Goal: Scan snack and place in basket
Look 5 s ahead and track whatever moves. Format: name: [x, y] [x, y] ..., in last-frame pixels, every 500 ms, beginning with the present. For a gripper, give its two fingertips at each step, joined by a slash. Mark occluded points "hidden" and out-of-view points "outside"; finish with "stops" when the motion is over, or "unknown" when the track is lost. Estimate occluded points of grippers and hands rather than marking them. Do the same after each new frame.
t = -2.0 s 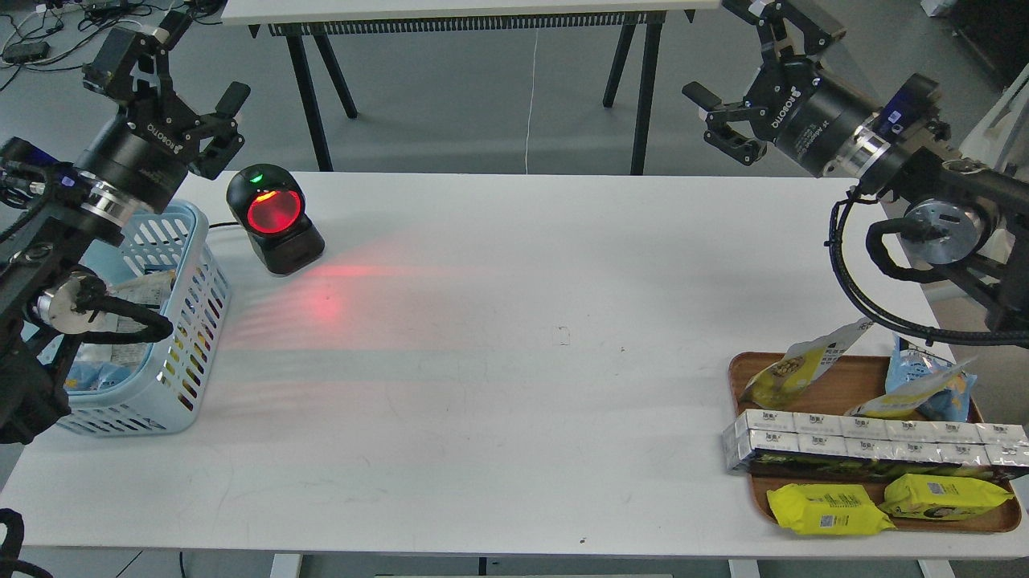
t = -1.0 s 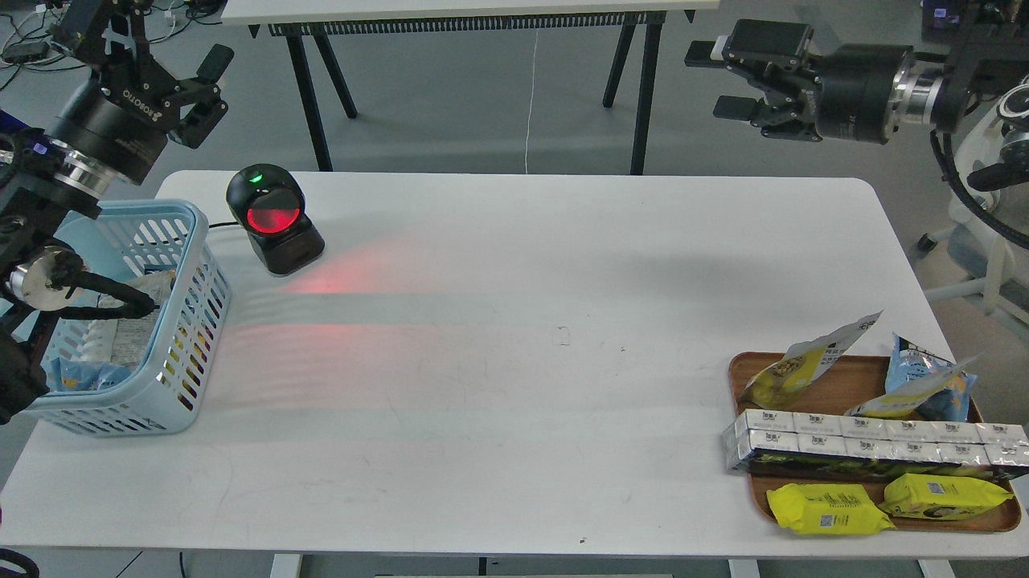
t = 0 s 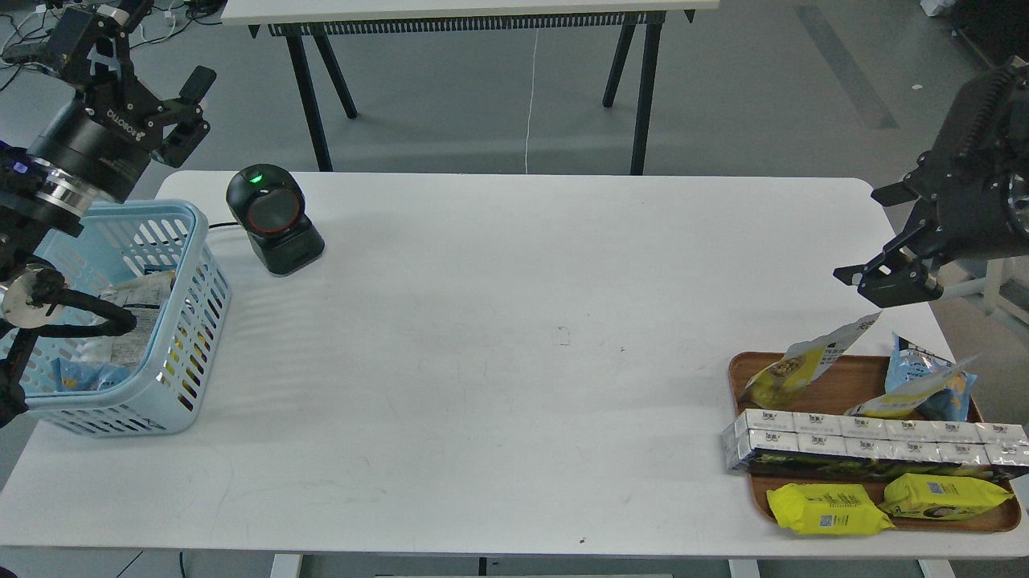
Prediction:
yellow and white snack pouch: [802, 364] [802, 364] [802, 364] [799, 367] [789, 349] [766, 293] [618, 288] [513, 309] [486, 335] [481, 344] [481, 345]
robot's left gripper: [160, 9]/[213, 77] [161, 17]/[213, 84] [162, 21]/[214, 87] [156, 26]/[207, 92] [155, 29]/[207, 94] [156, 29]/[208, 95] [154, 26]/[206, 92] [154, 28]/[205, 93] [154, 28]/[206, 93] outside/[194, 59] outside
robot's right gripper: [847, 266]/[885, 192] [864, 312]/[894, 238] [842, 355]/[864, 287] [810, 350]/[818, 323] [776, 326]/[776, 326] [779, 293]/[779, 293] [604, 258]/[604, 258] [476, 292]/[476, 292] [471, 335]/[477, 265] [422, 293]/[445, 226] [469, 67]/[518, 83]

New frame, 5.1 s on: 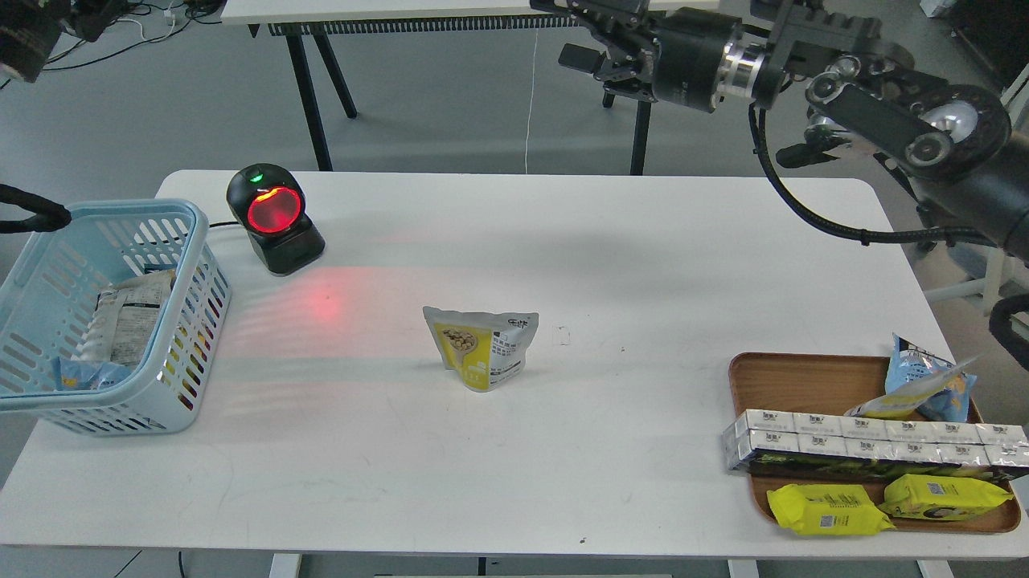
yellow and white snack pouch: [481, 345] [481, 345] [481, 345] [481, 345] [481, 344] [479, 328] [433, 263] [318, 183] [238, 111] [79, 121] [45, 260]
robot's left gripper: outside outside [552, 195]/[519, 139] [479, 308]/[461, 248] [477, 337]/[464, 301] [465, 314]/[465, 314] [421, 240]/[421, 240] [304, 179]/[304, 179] [214, 95]/[214, 95] [18, 141]/[18, 141] [0, 257]/outside
robot's right gripper: [518, 12]/[552, 57] outside/[672, 6] outside/[757, 25] outside/[763, 32] outside/[763, 46] outside/[784, 56] outside/[790, 54] outside/[784, 50] outside/[782, 50] outside/[778, 50] outside/[784, 39]

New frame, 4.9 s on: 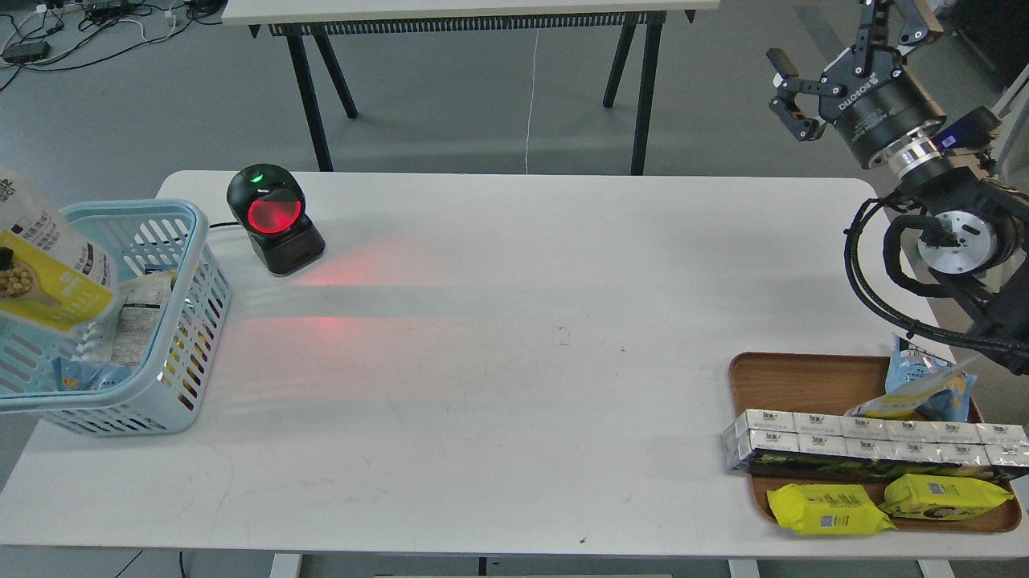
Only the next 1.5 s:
yellow and white snack pouch: [39, 255] [87, 289] stops
robot's left gripper: outside [31, 251]/outside outside/[148, 1] outside
robot's right gripper: outside/[782, 40] outside/[778, 43] outside/[737, 29] outside/[820, 14]

